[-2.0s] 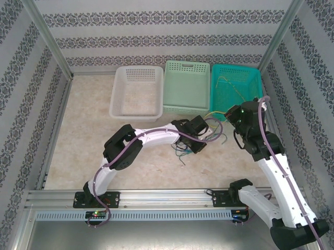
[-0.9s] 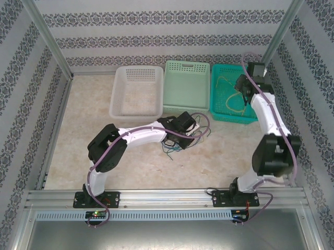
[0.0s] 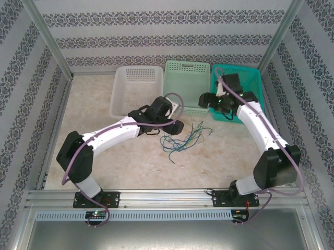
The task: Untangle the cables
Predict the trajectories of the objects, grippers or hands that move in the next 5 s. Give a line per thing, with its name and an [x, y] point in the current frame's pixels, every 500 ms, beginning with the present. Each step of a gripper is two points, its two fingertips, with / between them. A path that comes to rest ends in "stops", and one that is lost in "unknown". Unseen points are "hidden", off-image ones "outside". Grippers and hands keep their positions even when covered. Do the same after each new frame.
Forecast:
blue cable: [177, 142] [177, 142] [176, 143] [181, 153] stops
green cable: [188, 140] [188, 141] [189, 144] [195, 150] [195, 152] stops
robot's left gripper: [167, 119]/[180, 127] [167, 128]/[179, 130] [169, 128]/[180, 129] [172, 127]/[184, 127] [177, 126]/[188, 125] [181, 126]/[190, 124] [184, 124]/[193, 122] [180, 127]/[189, 125] [184, 128]/[192, 126] [188, 126]/[191, 125] [188, 125]/[194, 123]
robot's right gripper: [202, 102]/[217, 106] [187, 126]/[200, 128] [195, 138]/[200, 140] [202, 143]/[203, 143] [202, 142]/[203, 142] [202, 142]/[202, 142] [201, 143]/[202, 143] [202, 143]/[202, 143] [200, 142]/[200, 142] stops

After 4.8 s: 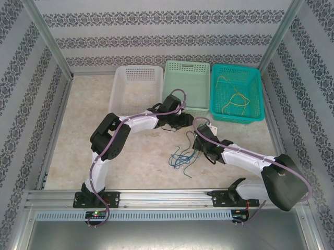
yellow cable: [191, 132] [191, 132] [195, 136] [192, 131] [187, 124] [182, 116] [179, 113] [176, 111] stops
blue cable: [183, 155] [182, 155] [183, 153] [181, 151] [178, 150] stops
green cable: [194, 154] [194, 154] [196, 149] [193, 147] [190, 143] [190, 139] stops
robot's left gripper: [188, 125]/[193, 124] [191, 124]/[191, 124] [189, 122]/[189, 122] [190, 118]/[190, 118] [182, 111]/[182, 111] [177, 104]/[177, 104] [173, 103]/[173, 103] [174, 104]/[174, 104] [171, 105]/[171, 105] [174, 107]/[174, 107] [176, 113]/[176, 113]
robot's right gripper: [200, 142]/[200, 142] [197, 142]/[200, 143] [206, 135]/[216, 141] [197, 140]/[206, 144] [198, 143]/[198, 143] [199, 144]/[199, 144] [194, 135]/[206, 140] [196, 121]/[206, 126] [194, 105]/[197, 115] [180, 96]/[179, 109] [175, 97]/[174, 106]

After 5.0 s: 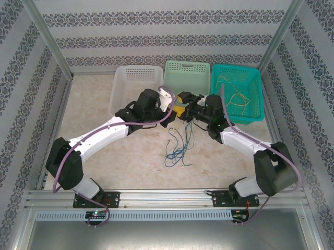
yellow cable: [176, 110] [182, 104] [199, 96] [215, 89] [228, 84] [236, 85] [237, 87] [236, 91] [238, 91] stops
robot's left gripper: [176, 114]/[176, 114] [177, 117]/[177, 117] [181, 132]/[181, 133] [176, 134]/[181, 142] [162, 119]/[175, 132] [162, 119]/[175, 131] [160, 120]/[174, 132] stops
robot's right gripper: [175, 96]/[174, 106] [180, 97]/[180, 98] [184, 96]/[184, 96] [186, 100]/[187, 100] [222, 75]/[223, 75] [234, 67]/[234, 67] [229, 73]/[233, 74] [221, 88]/[231, 90] [228, 72]/[240, 75] [239, 86]/[248, 88] [240, 80]/[251, 82]

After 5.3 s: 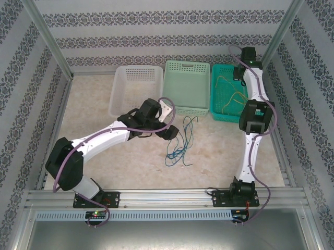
yellow cable: [240, 92] [236, 93] [231, 95] [229, 96] [230, 95] [231, 94] [231, 94] [232, 95] [233, 97] stops
robot's left gripper: [162, 120]/[176, 131] [162, 122]/[176, 132] [161, 125]/[175, 135] [161, 125]/[175, 135] [161, 127]/[175, 137] [161, 127]/[175, 137] [162, 126]/[176, 136] [165, 124]/[178, 134] [165, 125]/[178, 135] [162, 128]/[176, 138] [163, 128]/[176, 137]
robot's right gripper: [242, 77]/[244, 77] [234, 92]/[234, 92] [230, 101]/[230, 101] [230, 106]/[230, 106] [226, 103]/[238, 102] [227, 95]/[240, 95] [223, 79]/[235, 78] [227, 80]/[228, 80] [234, 86]/[234, 86] [228, 100]/[228, 100] [226, 95]/[239, 96]

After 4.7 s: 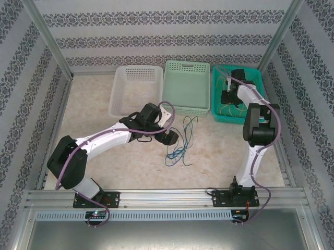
blue cable: [176, 149] [176, 149] [176, 149] [176, 149] [176, 149] [176, 149] [177, 146] [175, 145] [174, 145] [173, 145] [171, 145]
green cable: [188, 139] [188, 139] [188, 139] [188, 139] [188, 138] [186, 136] [185, 129] [184, 129] [184, 130] [185, 134] [183, 138]
robot's left gripper: [162, 128]/[176, 137] [163, 128]/[177, 137] [161, 129]/[175, 138] [160, 134]/[173, 142] [159, 133]/[173, 141] [159, 133]/[173, 141] [166, 129]/[179, 137] [178, 130]/[188, 137] [181, 135]/[184, 137] [182, 136]/[182, 136] [180, 133]/[180, 133]
robot's right gripper: [225, 101]/[231, 101] [230, 85]/[246, 86] [214, 104]/[226, 105] [191, 130]/[201, 131] [191, 128]/[194, 129] [190, 123]/[190, 123] [189, 115]/[189, 115] [188, 116]/[188, 116] [189, 116]/[189, 116] [189, 121]/[199, 123] [190, 133]/[199, 135]

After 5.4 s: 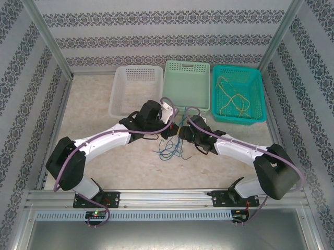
blue cable: [169, 144] [170, 142] [168, 131] [164, 121] [155, 114] [163, 119] [163, 127] [169, 139] stops
green cable: [182, 134] [182, 137] [183, 137] [185, 136] [189, 131] [194, 131] [187, 128] [188, 135] [190, 135] [190, 135] [190, 132]
robot's left gripper: [179, 129]/[179, 129] [177, 127]/[177, 127] [166, 110]/[166, 110] [153, 102]/[153, 102] [135, 104]/[135, 104] [141, 115]/[141, 115] [153, 116]/[154, 117] [140, 117]/[154, 126] [133, 114]/[150, 119] [130, 114]/[147, 120] [128, 116]/[145, 119]
robot's right gripper: [183, 132]/[192, 135] [181, 134]/[187, 136] [186, 138]/[188, 140] [188, 138]/[189, 139] [192, 136]/[193, 137] [195, 137]/[195, 137] [184, 126]/[184, 126] [193, 126]/[196, 128] [201, 125]/[207, 128] [194, 134]/[197, 136] [200, 124]/[200, 124]

